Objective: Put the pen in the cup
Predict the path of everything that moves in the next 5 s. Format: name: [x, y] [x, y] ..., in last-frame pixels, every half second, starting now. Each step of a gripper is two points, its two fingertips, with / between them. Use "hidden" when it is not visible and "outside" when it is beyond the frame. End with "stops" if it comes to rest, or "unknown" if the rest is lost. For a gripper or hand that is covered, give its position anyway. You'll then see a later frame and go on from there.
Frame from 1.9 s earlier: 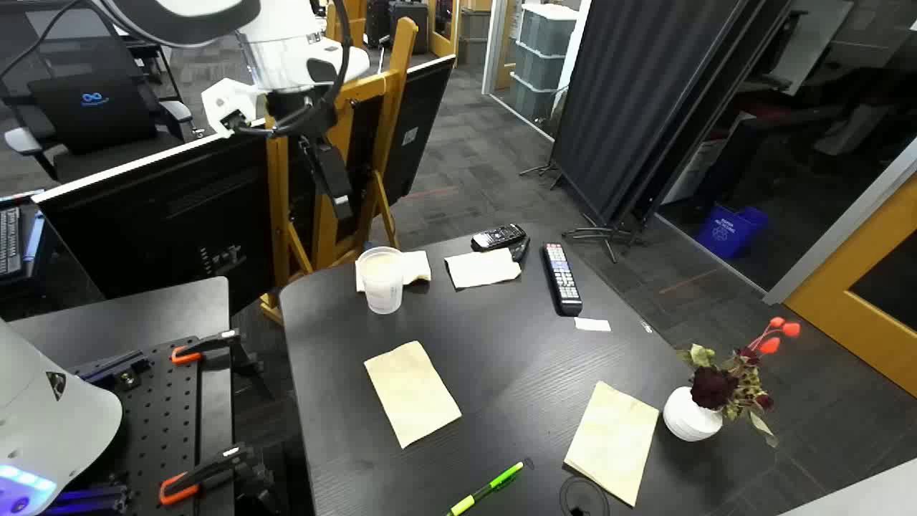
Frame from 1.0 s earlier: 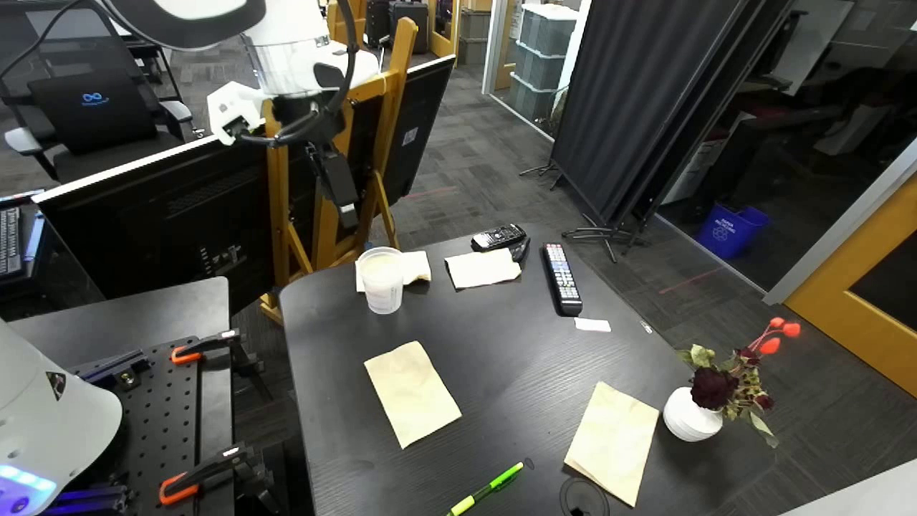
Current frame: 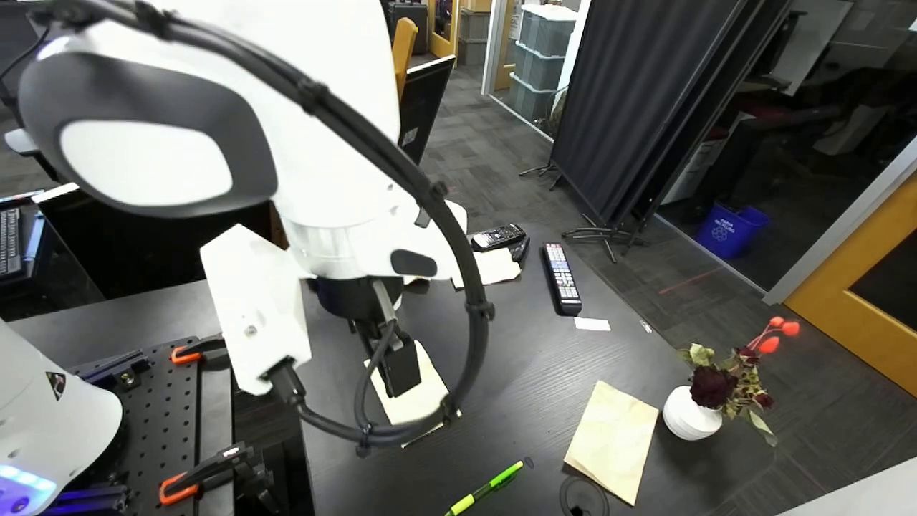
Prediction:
gripper: [399, 386]/[363, 330] [412, 419]/[372, 362] [418, 429]/[379, 370] [467, 470]/[425, 409] [492, 506]/[451, 444] outside/[470, 460] outside/[474, 465] outside/[473, 465] outside/[475, 474] [497, 502]/[489, 489] [500, 481]/[495, 474]

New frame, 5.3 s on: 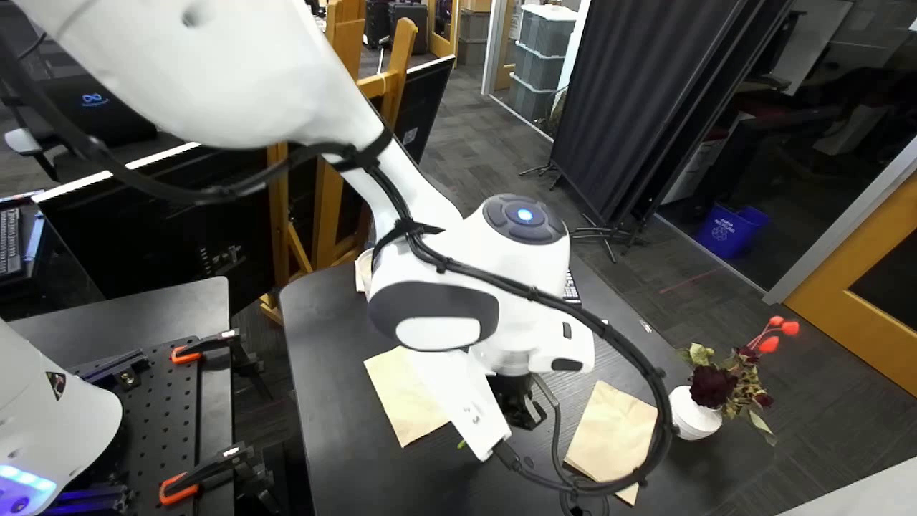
green pen: [497, 420] [462, 322] [433, 288] [428, 281] hidden hidden hidden hidden hidden hidden hidden
gripper: [504, 418]/[499, 413] [470, 320]/[465, 315] [442, 287]/[437, 283] [436, 268]/[431, 264] [439, 235]/[434, 232] [442, 216]/[436, 214] [443, 193]/[436, 192] [418, 171]/[412, 171] [416, 172]/[410, 172] [395, 166]/[389, 166] [382, 192]/[376, 192]

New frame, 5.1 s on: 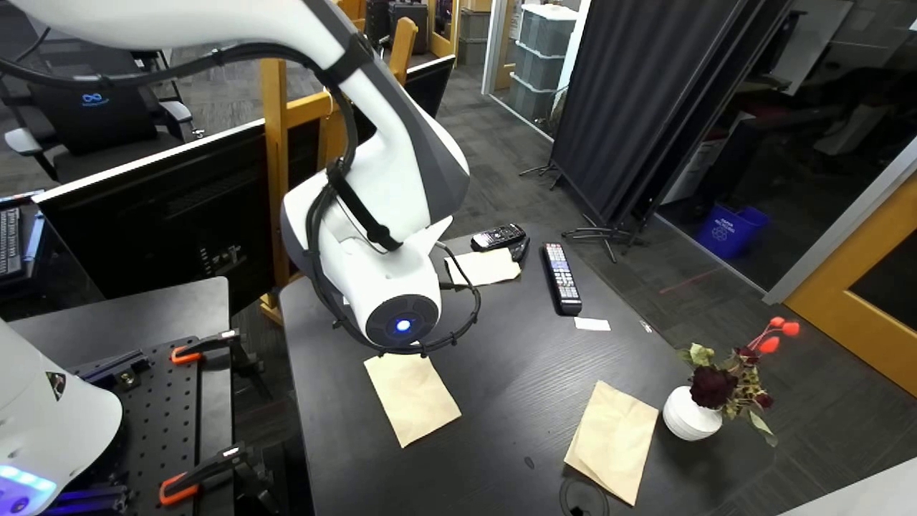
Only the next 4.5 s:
gripper: [381, 198]/[374, 198] [376, 217]/[370, 217] [379, 222]/[373, 222] [381, 223]/[374, 223] [381, 228]/[374, 228] [382, 234]/[376, 234] [387, 241]/[381, 241] [399, 244]/[388, 244] [420, 242]/[382, 240] [429, 241]/[382, 238]

